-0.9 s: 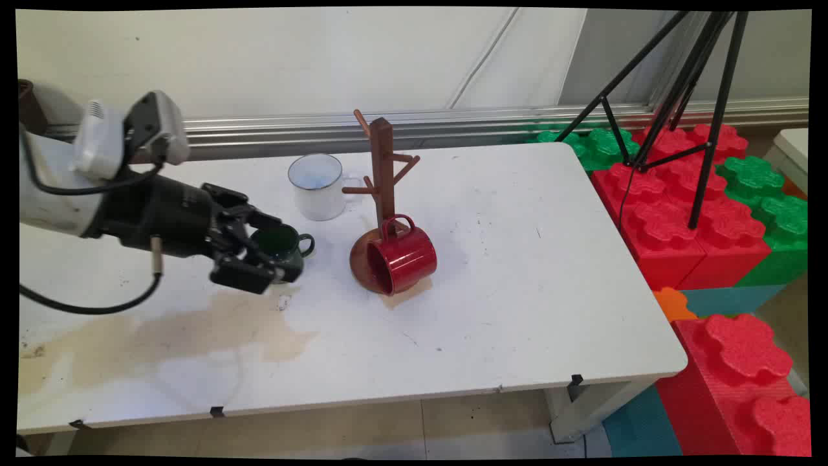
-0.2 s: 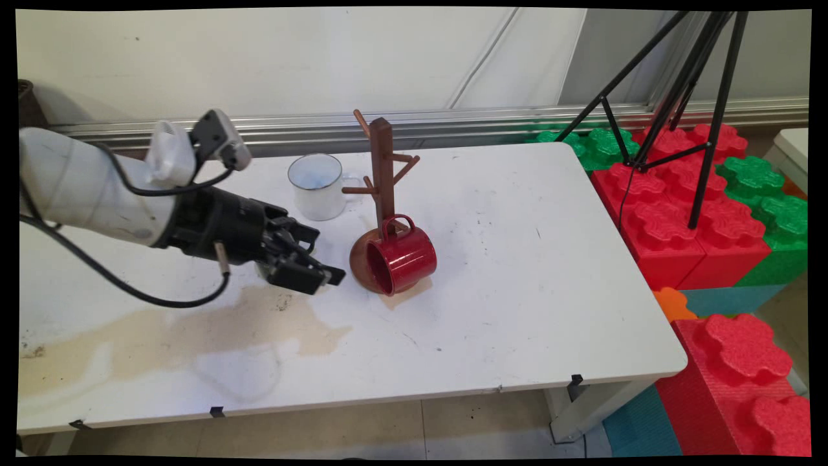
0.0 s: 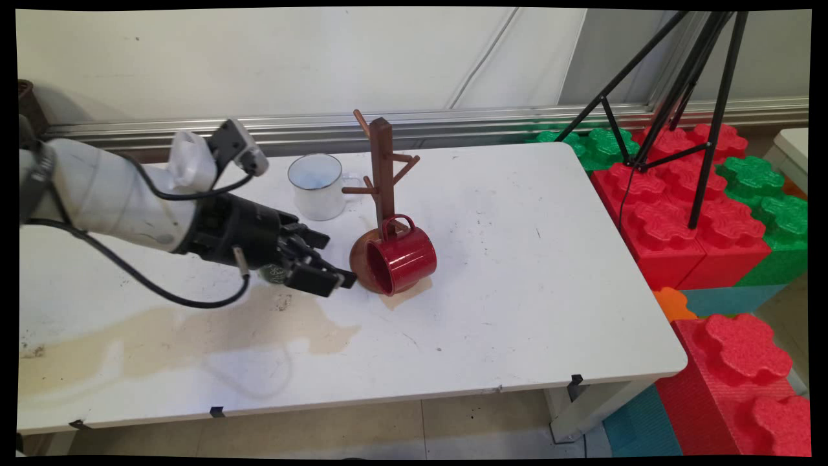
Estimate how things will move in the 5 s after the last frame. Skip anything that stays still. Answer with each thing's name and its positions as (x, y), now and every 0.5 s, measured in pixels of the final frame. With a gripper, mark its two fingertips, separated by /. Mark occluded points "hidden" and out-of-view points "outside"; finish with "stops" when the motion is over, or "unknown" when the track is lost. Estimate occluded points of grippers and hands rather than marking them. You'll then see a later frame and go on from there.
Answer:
black two-finger gripper: (353, 280)/(326, 241) (372, 284)/(343, 248) (388, 285)/(358, 252) (399, 284)/(368, 254) (408, 284)/(377, 254) (417, 283)/(385, 254) (422, 281)/(391, 254) (411, 272)/(404, 266) (409, 273)/(404, 267) (411, 275)/(406, 270) (416, 280)/(411, 275)

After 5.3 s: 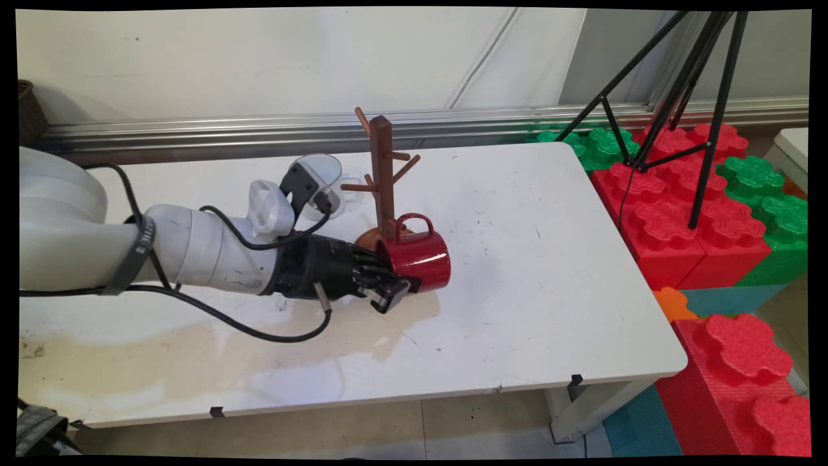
red mug: (417, 258) (415, 260) (409, 263) (362, 267) (316, 271) (257, 279) (199, 287) (185, 297) (182, 303) (191, 307) (193, 310)
black two-finger gripper: (418, 283)/(413, 278) (413, 289)/(408, 283) (402, 295)/(399, 289) (354, 299)/(351, 292) (305, 303)/(304, 295) (243, 309)/(243, 301) (180, 315)/(182, 307) (165, 321)/(167, 313) (163, 325)/(165, 318) (170, 328)/(173, 320) (174, 330)/(177, 322)

